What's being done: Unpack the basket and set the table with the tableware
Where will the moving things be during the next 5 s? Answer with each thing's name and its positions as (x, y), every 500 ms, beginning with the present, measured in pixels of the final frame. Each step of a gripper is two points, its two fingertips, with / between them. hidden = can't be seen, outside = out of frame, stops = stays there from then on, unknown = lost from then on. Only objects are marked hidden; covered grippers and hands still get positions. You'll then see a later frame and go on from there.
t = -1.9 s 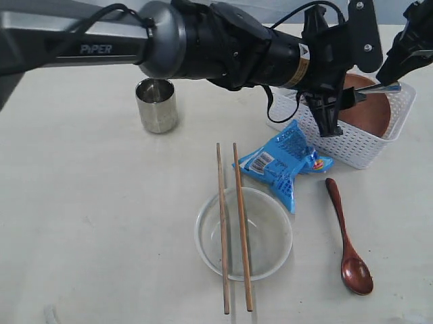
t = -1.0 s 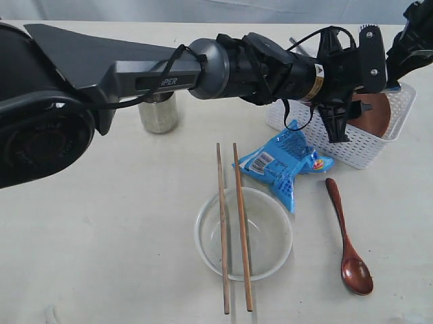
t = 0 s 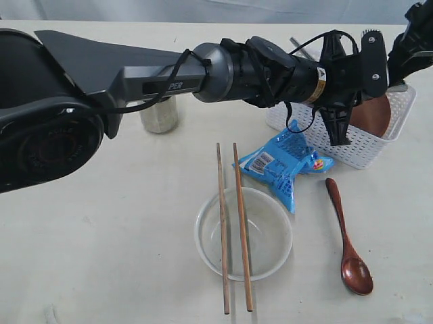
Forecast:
silver fork: (348, 91) (348, 88) (360, 57) (342, 16) (304, 9) (209, 30) (122, 121) (138, 209) (152, 222) (161, 230) (153, 227)
robot's left gripper: (373, 93)/(374, 97) (374, 91)/(375, 95) (391, 59)/(391, 64) outside outside outside (134, 104)/(139, 106) (155, 176)/(159, 176) (176, 196)/(180, 196) (180, 195)/(184, 195) (180, 194)/(183, 194)
robot's right gripper: (380, 85)/(385, 82) (374, 73)/(401, 61) (404, 4)/outside outside outside outside outside outside outside outside outside

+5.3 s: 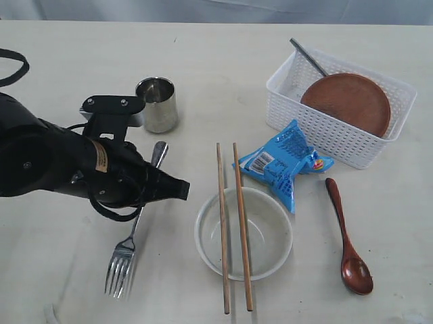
silver fork: (137, 221) (124, 216) (149, 216) (168, 213) (179, 224) (177, 224) (174, 221) (177, 223) stops
robot's left gripper: (158, 191)/(162, 191) (147, 186)/(150, 186) (166, 187)/(169, 187) (183, 185)/(186, 184) (195, 196)/(198, 196) (191, 197)/(194, 197) (185, 195)/(190, 194) (179, 196)/(200, 192) (180, 170)/(202, 166) (182, 148)/(183, 148) (133, 133)/(134, 133)
robot's right gripper: outside outside outside outside outside outside outside outside outside (431, 27)/outside (318, 32)/(336, 22)

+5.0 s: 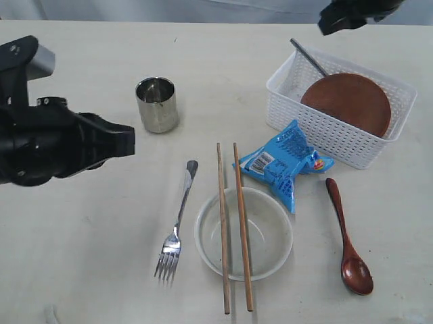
silver table knife: (326, 75) (326, 75) (326, 75) (326, 75) (326, 75) (326, 75) (325, 75) (325, 71) (325, 63) (329, 39) (332, 16)
robot's left gripper: (133, 133)/(134, 133) (100, 120)/(100, 120) stops
robot's right gripper: (318, 32)/(336, 22) (290, 40)/(304, 24) (277, 46)/(300, 28) (276, 52)/(296, 37) (280, 50)/(297, 37) (282, 56)/(298, 43) (289, 50)/(293, 46) (288, 43)/(293, 39) (290, 24)/(295, 19) outside outside

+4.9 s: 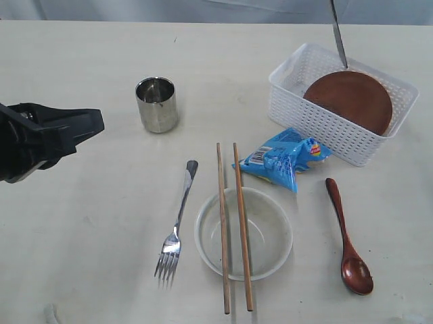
silver table knife: (334, 15) (324, 22) (313, 28) (281, 36) (205, 90) (186, 123) (159, 135) (152, 132) (152, 132) (152, 133) (118, 110)
robot's left gripper: (98, 118)/(99, 118) (99, 119)/(100, 119) (113, 120)/(113, 120) (71, 112)/(71, 112) (92, 112)/(105, 125) (93, 102)/(109, 114) (121, 91)/(135, 94) (154, 95)/(163, 96) (175, 107)/(182, 110) (178, 108)/(179, 108) (155, 94)/(156, 94)
robot's right gripper: outside outside outside outside outside (156, 5)/(159, 6) (125, 28)/(128, 29) (118, 27)/(122, 27) (117, 26)/(121, 27) (114, 25)/(123, 27) outside

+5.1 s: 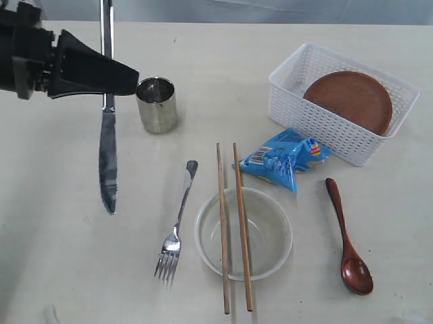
silver table knife: (108, 104) (104, 156) (122, 215) (138, 221) (147, 215) (140, 213) (159, 223) (164, 224) stops
robot's left gripper: (137, 83)/(138, 83) (120, 168)/(121, 168) (146, 196)/(147, 196) (162, 206)/(163, 205) (168, 199)/(169, 198) (161, 197)/(163, 197) (165, 201)/(173, 199) (159, 198)/(171, 196) (128, 123)/(128, 123) (70, 93)/(70, 93) (20, 85)/(20, 85)
robot's right gripper: outside outside outside outside outside outside outside outside outside (425, 53)/(425, 53) (378, 89)/(406, 88)

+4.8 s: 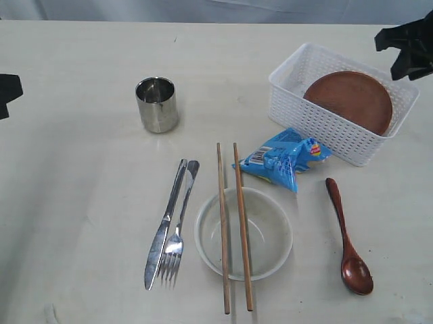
round brown plate: (348, 105) (348, 105) (348, 105) (345, 107) (343, 109) (348, 93) (349, 64) (307, 55) (235, 70) (222, 86) (225, 89)
robot's right gripper: (402, 73)/(412, 73) (373, 99)/(399, 98) (371, 100)/(396, 99) (367, 113)/(392, 112) (377, 112)/(384, 112) (388, 88)/(393, 88) (394, 56)/(399, 57) (362, 41)/(367, 42) (272, 64)/(276, 64) (259, 80)/(263, 80) (261, 85)/(265, 85)

